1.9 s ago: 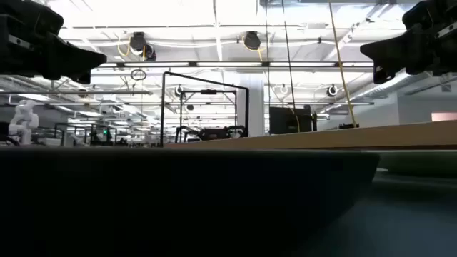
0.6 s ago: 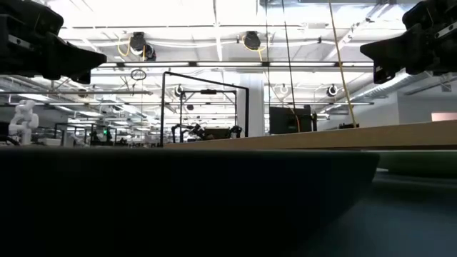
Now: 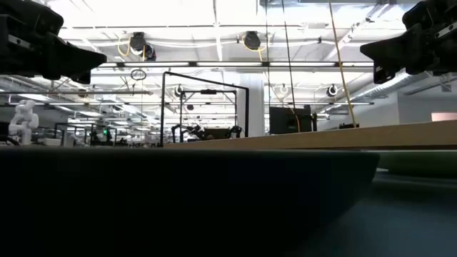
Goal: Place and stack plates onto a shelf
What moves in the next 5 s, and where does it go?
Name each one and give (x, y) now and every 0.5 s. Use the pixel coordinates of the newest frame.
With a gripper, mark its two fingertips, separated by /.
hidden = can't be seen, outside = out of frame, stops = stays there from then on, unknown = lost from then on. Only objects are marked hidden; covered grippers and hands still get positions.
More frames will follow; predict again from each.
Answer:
robot's left gripper: (104, 58)/(103, 58) (104, 58)/(103, 58) (104, 58)/(103, 58) (104, 59)/(103, 58) (104, 58)/(103, 58) (104, 57)/(104, 57) (104, 56)/(104, 56) (104, 56)/(104, 56) (104, 56)/(104, 56) (104, 39)/(104, 39) (107, 29)/(107, 29)
robot's right gripper: (361, 52)/(361, 52) (361, 52)/(361, 52) (361, 52)/(361, 52) (361, 52)/(361, 52) (360, 43)/(360, 43) outside outside (318, 15)/(318, 15) (343, 76)/(343, 76) (356, 114)/(348, 117) (374, 138)/(358, 140)

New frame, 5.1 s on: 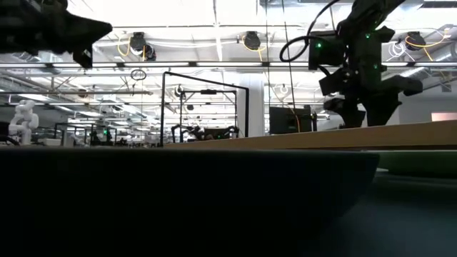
green plate: (426, 162) (426, 162) (430, 162) (430, 162) (419, 144) (404, 114) (360, 74) (325, 45) (265, 36) (244, 50) (239, 87)
robot's left gripper: (111, 25)/(111, 25) outside outside (171, 0)/(171, 0) (168, 8)/(168, 8) (167, 10)/(167, 9) (167, 10)/(167, 10) (167, 10)/(167, 10) (167, 10)/(167, 10) (163, 16)/(163, 16) (161, 20)/(161, 20)
robot's right gripper: (371, 140)/(356, 142) (378, 152)/(362, 152) (384, 161)/(374, 161) (378, 157)/(378, 157) (374, 132)/(374, 132) (373, 96)/(373, 96) (353, 68)/(353, 68) (346, 55)/(346, 55) (300, 62)/(300, 62) (285, 80)/(285, 80) (284, 111)/(284, 111)

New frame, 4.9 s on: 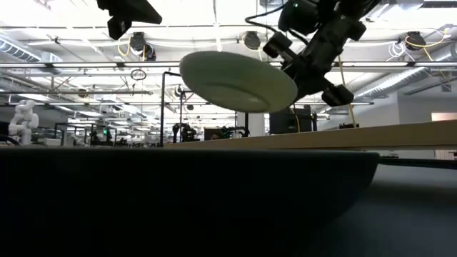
green plate: (239, 82) (239, 106) (239, 116) (238, 119) (236, 120) (235, 124) (235, 128) stops
robot's left gripper: (161, 20)/(161, 20) (161, 20)/(161, 20) (161, 20)/(161, 20) (161, 21)/(161, 21) (161, 21)/(161, 21) (160, 23)/(160, 22) (160, 24)/(160, 23) (159, 26)/(159, 25) (157, 28)/(157, 28) (150, 31)/(150, 31) (130, 45)/(130, 44)
robot's right gripper: (284, 107)/(284, 107) (283, 118)/(283, 118) (285, 132)/(285, 132) (281, 139)/(282, 139) (279, 136)/(279, 137) (278, 136)/(279, 137) (274, 132)/(283, 141) (272, 111)/(282, 123) (280, 101)/(290, 113) (282, 96)/(292, 108) (288, 72)/(297, 85)

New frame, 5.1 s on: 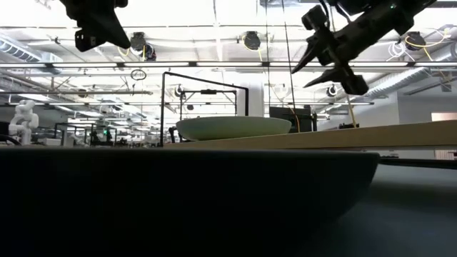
white plate: hidden hidden hidden hidden hidden hidden hidden hidden (4, 86) (45, 63) (114, 26)
robot's left gripper: (129, 46)/(129, 46) (126, 51)/(126, 51) (94, 36)/(91, 31) (54, 51)/(30, 36) (21, 80)/outside outside outside outside outside (47, 67)/(45, 66) (132, 31)/(132, 30)
robot's right gripper: (294, 72)/(303, 86) (313, 55)/(322, 69) (320, 54)/(329, 69) (319, 54)/(328, 69) (316, 52)/(325, 67) (316, 52)/(326, 67) (320, 46)/(330, 62) (325, 41)/(334, 58) (324, 44)/(332, 61) (317, 43)/(325, 59) (308, 36)/(316, 52)

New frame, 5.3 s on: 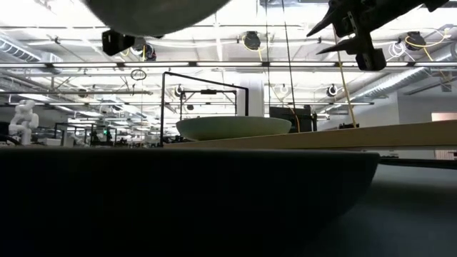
white plate: (156, 4) (203, 28) (219, 60) (228, 73) (244, 59) (254, 35) (259, 26) (303, 29) (342, 28) (364, 33) (377, 57)
robot's left gripper: (163, 34)/(163, 33) (173, 72)/(173, 71) (169, 86)/(169, 86) (185, 104)/(186, 103) (198, 90)/(199, 89) (213, 68)/(214, 67) (210, 71)/(211, 70) (230, 74)/(230, 73) (258, 87)/(259, 86) (275, 83)/(276, 82) (275, 107)/(279, 103)
robot's right gripper: (309, 36)/(315, 52) (315, 20)/(320, 37) (317, 21)/(319, 37) (319, 20)/(320, 36) (320, 27)/(322, 41) (321, 31)/(323, 45) (322, 33)/(324, 47) (322, 34)/(324, 48) (322, 38)/(325, 51) (321, 38)/(324, 52) (320, 36)/(322, 49)

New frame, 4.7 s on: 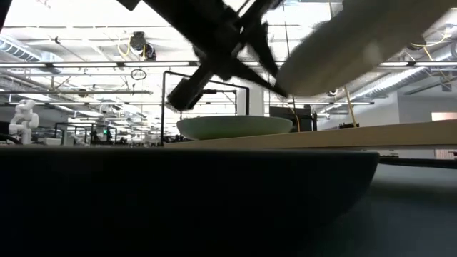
white plate: (375, 37) (378, 70) (385, 94) (389, 98) (393, 99) (398, 99) (401, 100) (395, 101) stops
robot's left gripper: (287, 90)/(288, 89) (265, 111)/(269, 107) (263, 113)/(274, 103) (267, 111)/(287, 90) (231, 50)/(249, 28) (197, 45)/(213, 26) (197, 48)/(213, 29) (190, 54)/(206, 37) (185, 51)/(201, 34) (179, 18)/outside (178, 11)/outside
robot's right gripper: (321, 38)/(324, 52) (319, 35)/(322, 49) (318, 33)/(321, 47) (332, 28)/(335, 45) (377, 69)/(380, 81) (395, 98)/(397, 114) (387, 126)/(388, 129) (380, 123)/(381, 124) (371, 119)/(375, 127) (362, 76)/(373, 89) (291, 63)/(297, 71)

